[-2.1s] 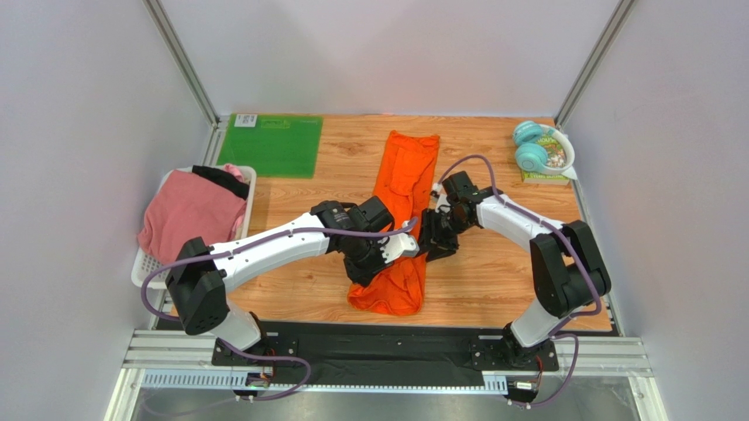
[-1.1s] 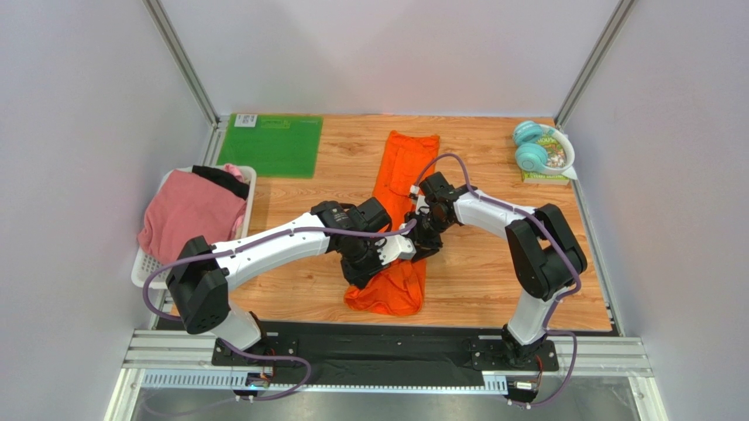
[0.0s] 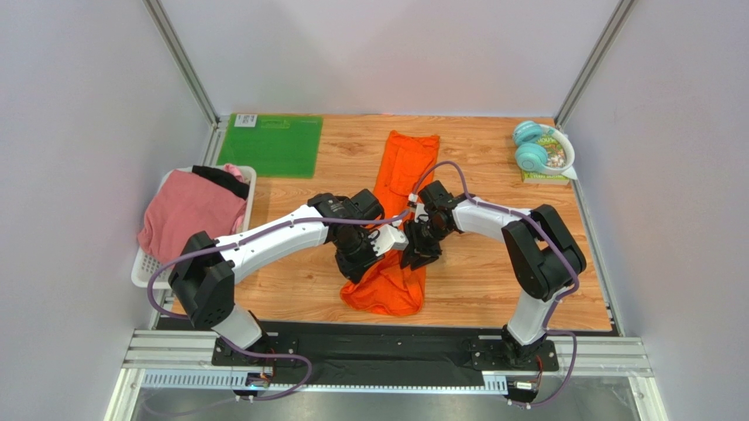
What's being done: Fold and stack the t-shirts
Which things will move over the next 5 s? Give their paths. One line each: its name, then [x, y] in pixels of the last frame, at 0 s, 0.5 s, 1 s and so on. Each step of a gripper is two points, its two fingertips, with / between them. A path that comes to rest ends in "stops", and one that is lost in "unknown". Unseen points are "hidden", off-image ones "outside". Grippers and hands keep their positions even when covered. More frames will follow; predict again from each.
orange t-shirt: [396, 226] [397, 227] [397, 227] [396, 227] [395, 227] [392, 233] [383, 245] [377, 252] [381, 250] [381, 250] [385, 240]
robot's left gripper: [358, 283]/[358, 283] [359, 284]/[359, 284] [359, 284]/[359, 284] [358, 286]/[358, 286] [358, 286]/[358, 286] [349, 293]/[349, 293] [328, 305]/[328, 305] [317, 313]/[317, 313] [360, 289]/[360, 289] [362, 288]/[362, 288] [359, 277]/[359, 277]
robot's right gripper: [402, 267]/[412, 268] [406, 264]/[415, 264] [405, 260]/[413, 260] [406, 266]/[408, 266] [401, 269]/[401, 269] [383, 292]/[383, 292] [374, 302]/[375, 302] [368, 313]/[380, 310] [408, 215]/[417, 217] [389, 192]/[395, 195] [409, 169]/[414, 173]

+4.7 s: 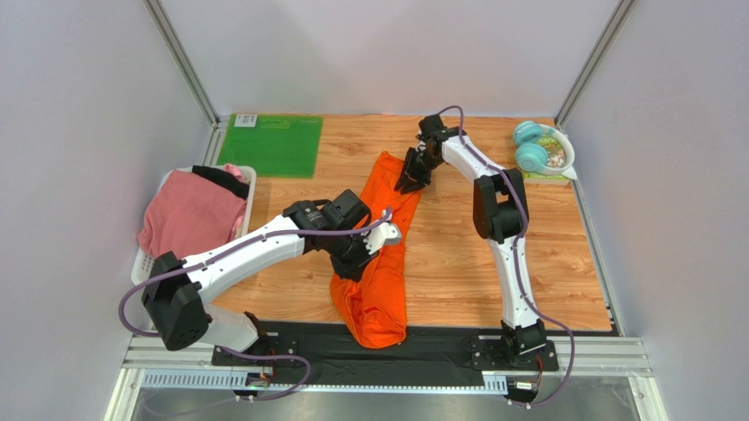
orange t-shirt: [380, 249] [389, 233] [396, 221] [397, 218] [397, 219] [397, 219] [397, 219] [397, 219] [399, 216] [399, 219] [398, 224]
robot's left gripper: [359, 280]/[359, 280] [362, 279]/[362, 279] [370, 244]/[370, 244] [371, 248]/[371, 248] [369, 256]/[369, 256] [369, 256]/[369, 256] [368, 255]/[368, 255] [368, 255]/[368, 255] [371, 249]/[371, 249] [390, 274]/[390, 274] [390, 303]/[390, 303]
robot's right gripper: [398, 189]/[403, 192] [414, 162]/[418, 166] [432, 137]/[438, 144] [396, 208]/[401, 209] [416, 261]/[416, 261] [394, 268]/[394, 268] [375, 290]/[375, 290] [384, 292]/[384, 292] [386, 311]/[386, 311] [433, 229]/[433, 229] [421, 189]/[421, 189]

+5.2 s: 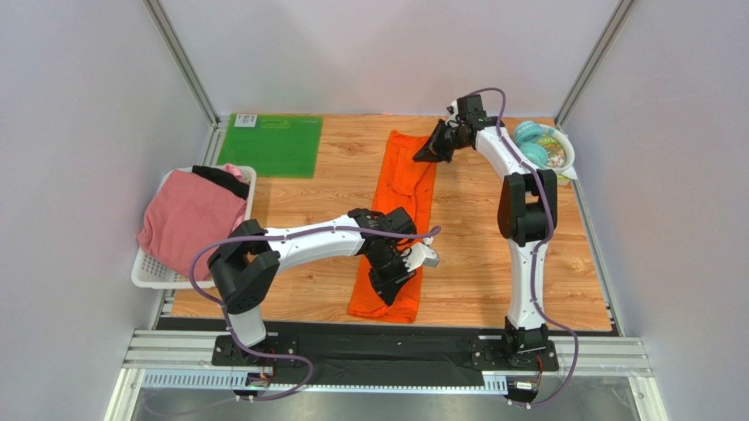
robot's left gripper: [391, 305]/[391, 305] [405, 300]/[405, 300] [408, 319]/[408, 319] [389, 305]/[393, 320] [374, 286]/[384, 308] [373, 293]/[382, 314] [367, 293]/[376, 316] [363, 233]/[376, 259] [340, 281]/[351, 304] [347, 295]/[359, 314] [348, 298]/[362, 315]
robot's right gripper: [415, 160]/[415, 160] [409, 174]/[409, 174] [410, 174]/[410, 174] [412, 172]/[412, 172] [415, 168]/[415, 168] [425, 160]/[425, 160] [438, 153]/[438, 153] [440, 138]/[448, 144] [419, 293]/[430, 298] [397, 302]/[408, 309] [400, 322]/[411, 328]

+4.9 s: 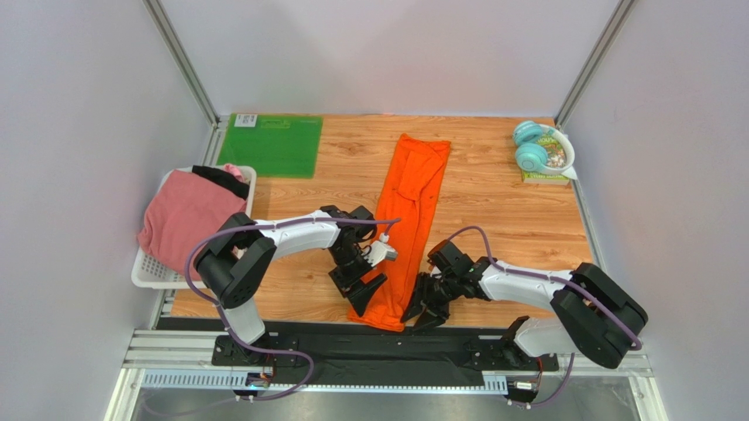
orange t-shirt: [400, 232] [400, 232] [400, 232] [400, 232] [400, 231] [400, 232] [400, 233] [404, 223] [406, 218] stops
robot's left gripper: [347, 297]/[362, 315] [349, 300]/[364, 320] [350, 302]/[364, 322] [355, 314]/[360, 321] [355, 317]/[355, 317] [354, 313]/[354, 313] [361, 308]/[361, 308] [366, 283]/[366, 283] [374, 255]/[374, 255] [377, 251]/[377, 251] [381, 232]/[381, 232]
robot's right gripper: [401, 321]/[412, 328] [396, 320]/[405, 326] [398, 323]/[402, 325] [401, 324]/[401, 324] [402, 319]/[402, 320] [405, 311]/[405, 311] [411, 308]/[411, 309] [416, 266]/[416, 266] [420, 261]/[421, 261] [423, 252]/[424, 252] [423, 238]/[424, 238]

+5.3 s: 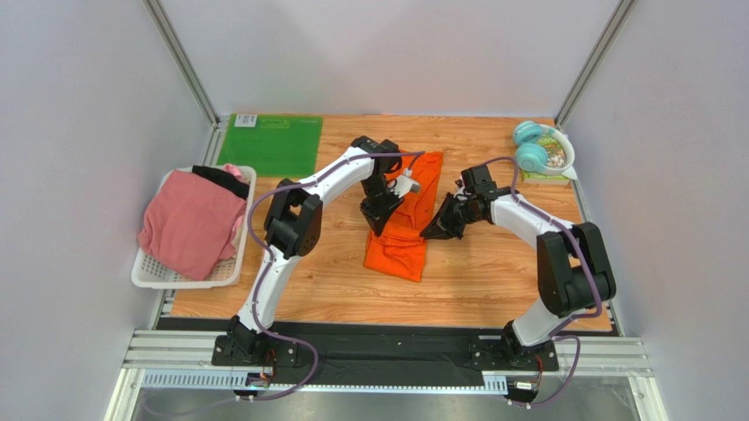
robot's left gripper: [379, 236]/[379, 236] [376, 226]/[380, 230] [366, 210]/[378, 219] [340, 182]/[355, 195] [358, 220]/[372, 231] [392, 248]/[402, 262] [376, 255]/[385, 271] [378, 247]/[385, 266] [380, 257]/[389, 271] stops
robot's right gripper: [423, 235]/[423, 236] [423, 228]/[423, 228] [419, 199]/[428, 207] [430, 194]/[439, 200] [373, 215]/[381, 220] [384, 200]/[389, 204] [398, 186]/[404, 191] [384, 202]/[391, 206] [384, 215]/[390, 220] [397, 201]/[405, 208] [411, 219]/[419, 225]

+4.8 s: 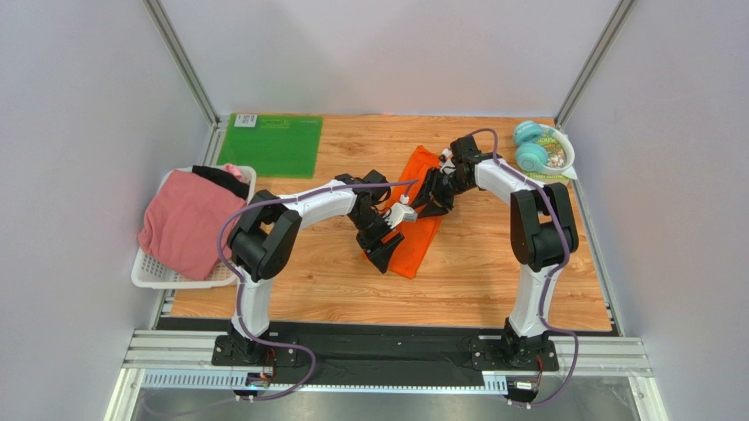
orange t-shirt: [413, 212] [421, 209] [429, 205] [428, 205] [427, 205] [427, 205] [427, 205] [427, 205] [426, 207] [410, 225] [404, 237]
robot's left gripper: [376, 258]/[385, 272] [374, 262]/[383, 275] [388, 278]/[395, 292] [359, 260]/[375, 268] [367, 256]/[386, 264] [371, 243]/[392, 251] [381, 247]/[398, 254] [385, 251]/[397, 257] [393, 260]/[393, 260] [376, 283]/[376, 283] [372, 291]/[372, 291]
robot's right gripper: [410, 210]/[418, 216] [420, 219]/[427, 225] [430, 214]/[440, 221] [435, 258]/[448, 267] [432, 262]/[443, 271] [427, 262]/[437, 270] [426, 264]/[435, 272] [426, 264]/[433, 271] [430, 268]/[430, 268] [427, 274]/[427, 274] [432, 289]/[432, 289]

